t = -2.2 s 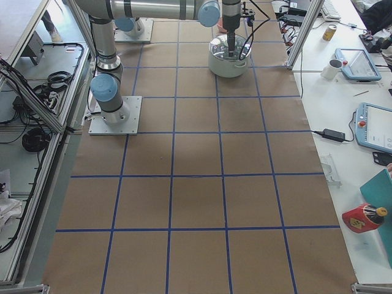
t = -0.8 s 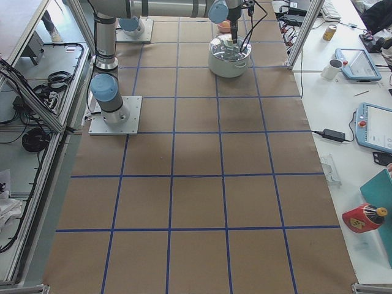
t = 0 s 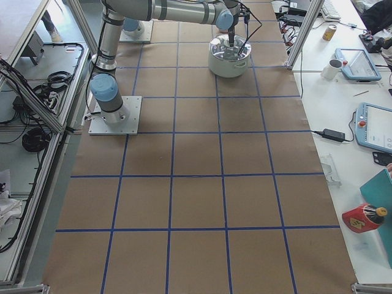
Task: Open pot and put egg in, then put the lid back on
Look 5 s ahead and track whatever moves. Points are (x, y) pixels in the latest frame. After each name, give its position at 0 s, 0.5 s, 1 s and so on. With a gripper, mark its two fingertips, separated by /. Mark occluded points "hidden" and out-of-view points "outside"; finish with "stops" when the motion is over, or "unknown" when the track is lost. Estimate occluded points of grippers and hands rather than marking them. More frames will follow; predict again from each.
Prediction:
glass pot lid: (230, 47) (230, 46) (231, 47) (236, 54) (239, 62) (239, 70) (241, 74) (242, 76) (244, 79) stops
robot's left gripper: outside/(221, 4) (222, 3)/(221, 10) (225, 6)/(222, 13) (228, 10)/(226, 17) (228, 15)/(225, 21) (226, 18)/(224, 24) (227, 18)/(226, 24) (227, 20)/(226, 26) (227, 22)/(225, 28) stops
robot's right gripper: (232, 37)/(232, 47) (232, 40)/(232, 46) (232, 36)/(233, 41) (238, 39)/(239, 45) (240, 55)/(242, 61) (240, 60)/(243, 67) (242, 64)/(245, 70) (244, 67)/(248, 74) stops

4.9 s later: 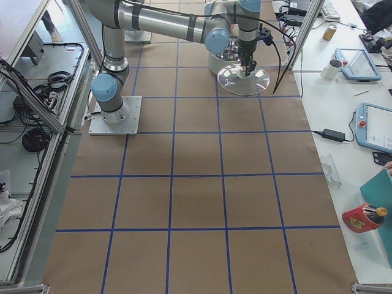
robot's left gripper: (226, 24)/(225, 29) (226, 25)/(225, 30) (226, 26)/(224, 30) (225, 26)/(225, 29) (227, 22)/(226, 26) (227, 16)/(226, 19) (229, 17)/(230, 20) (230, 32)/(231, 36) (231, 43)/(232, 46) (232, 49)/(233, 53) (233, 53)/(234, 56)

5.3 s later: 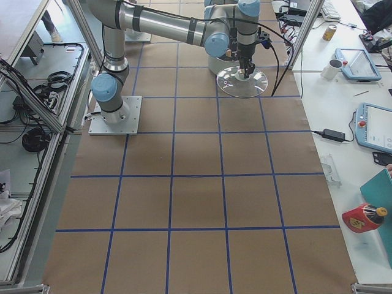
glass pot lid: (242, 82) (243, 82) (243, 82) (243, 82) (243, 81) (242, 79) (242, 76) (238, 62) (234, 48) (232, 46) (231, 45)
robot's left gripper: (233, 53)/(234, 57) (233, 54)/(234, 57) (232, 53)/(234, 58) (231, 53)/(233, 59) (233, 48)/(235, 54) (234, 36)/(237, 42) (234, 24)/(237, 30) outside/(228, 5) outside outside outside
robot's right gripper: (243, 72)/(247, 78) (243, 72)/(247, 78) (243, 72)/(247, 79) (243, 72)/(247, 79) (244, 72)/(247, 78) (244, 69)/(247, 76) (243, 65)/(246, 72) (240, 55)/(243, 61) (235, 39)/(237, 46) (234, 34)/(236, 40) (232, 35)/(233, 41)

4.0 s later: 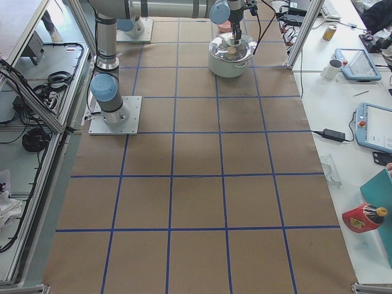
robot's right gripper: (235, 38)/(237, 44) (234, 34)/(236, 40) (232, 35)/(233, 41) (231, 36)/(232, 42) (230, 38)/(232, 44) (230, 39)/(232, 45) (231, 39)/(232, 45) (230, 40)/(232, 46) (230, 37)/(232, 45) (229, 31)/(232, 42) (232, 35)/(236, 46)

